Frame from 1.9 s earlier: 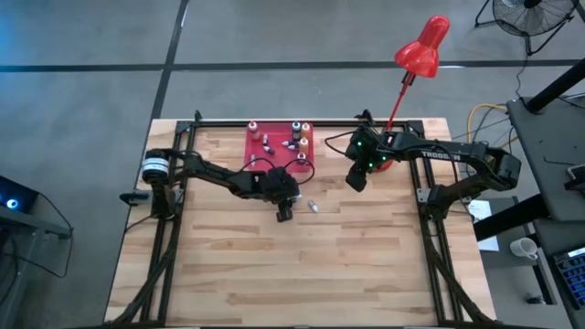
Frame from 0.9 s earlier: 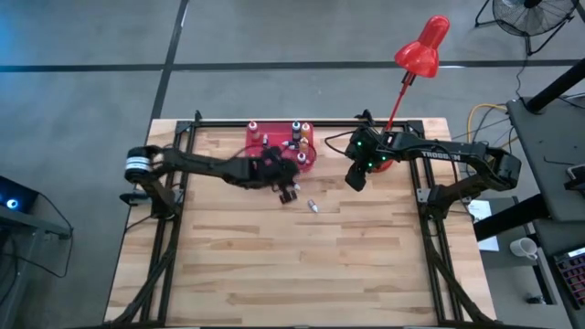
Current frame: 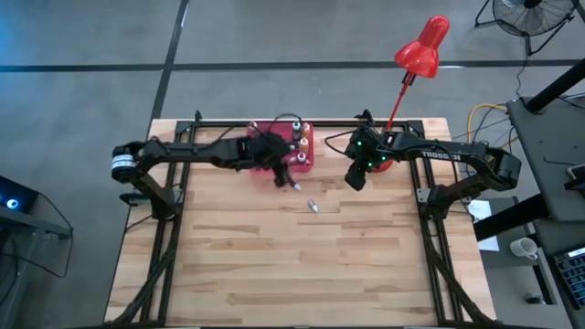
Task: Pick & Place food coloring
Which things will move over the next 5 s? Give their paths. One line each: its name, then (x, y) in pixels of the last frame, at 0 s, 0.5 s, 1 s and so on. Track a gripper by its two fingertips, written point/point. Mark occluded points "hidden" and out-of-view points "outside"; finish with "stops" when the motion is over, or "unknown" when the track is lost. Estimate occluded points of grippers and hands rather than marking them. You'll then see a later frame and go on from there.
small dark food coloring bottle: (294, 185) (294, 185) hidden hidden hidden hidden hidden (266, 140) stops
robot's left gripper: (285, 152)/(289, 158) (299, 179)/(298, 186) (299, 186)/(298, 192) (296, 183)/(295, 189) (291, 186)/(291, 188) (281, 141)/(282, 143) (275, 133)/(280, 140) (280, 154)/(286, 161) (266, 168)/(271, 176) (245, 172)/(249, 179) (236, 170)/(241, 177)
robot's right gripper: (346, 176)/(350, 169) (346, 176)/(350, 169) (346, 177)/(350, 169) (346, 177)/(350, 169) (346, 177)/(350, 169) (346, 176)/(350, 169) (346, 174)/(350, 166) (339, 170)/(345, 166) (325, 203)/(332, 197) (309, 210)/(317, 205) (305, 210)/(313, 203)

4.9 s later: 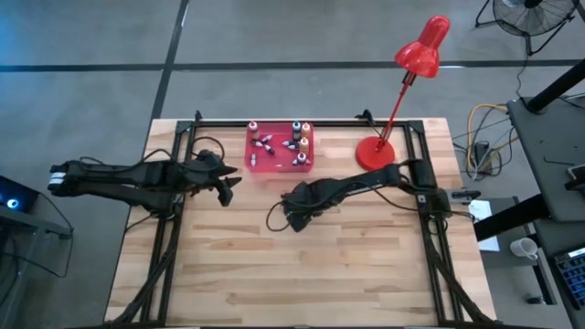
robot's left gripper: (237, 170)/(241, 177) (237, 171)/(241, 177) (236, 170)/(241, 177) (236, 171)/(241, 177) (236, 171)/(241, 177) (236, 170)/(240, 176) (235, 169)/(239, 176) (236, 171)/(241, 178) (236, 173)/(241, 179) (224, 170)/(226, 176) (218, 182)/(218, 187)
robot's right gripper: (305, 211)/(313, 205) (301, 199)/(309, 193) (301, 205)/(309, 199) (303, 207)/(305, 197) (305, 205)/(301, 196) (304, 206)/(302, 196) (296, 202)/(296, 200) (274, 144)/(276, 140) (271, 127)/(276, 120) (267, 151)/(269, 144) (281, 164)/(282, 156)

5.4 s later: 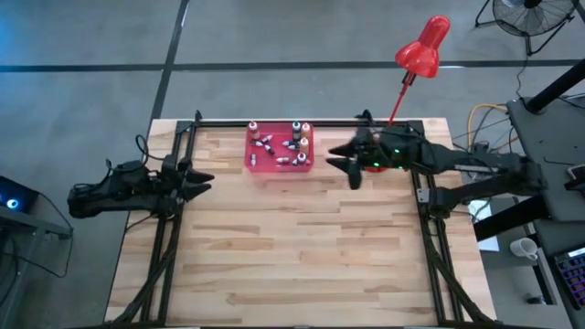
robot's left gripper: (216, 179)/(215, 186) (220, 184)/(219, 191) (219, 194)/(216, 202) (220, 194)/(217, 201) (232, 189)/(230, 196) stops
robot's right gripper: (324, 158)/(326, 151) (353, 171)/(353, 164) (362, 182)/(360, 176) (361, 197)/(361, 191) (371, 193)/(369, 187) (372, 203)/(370, 197) stops

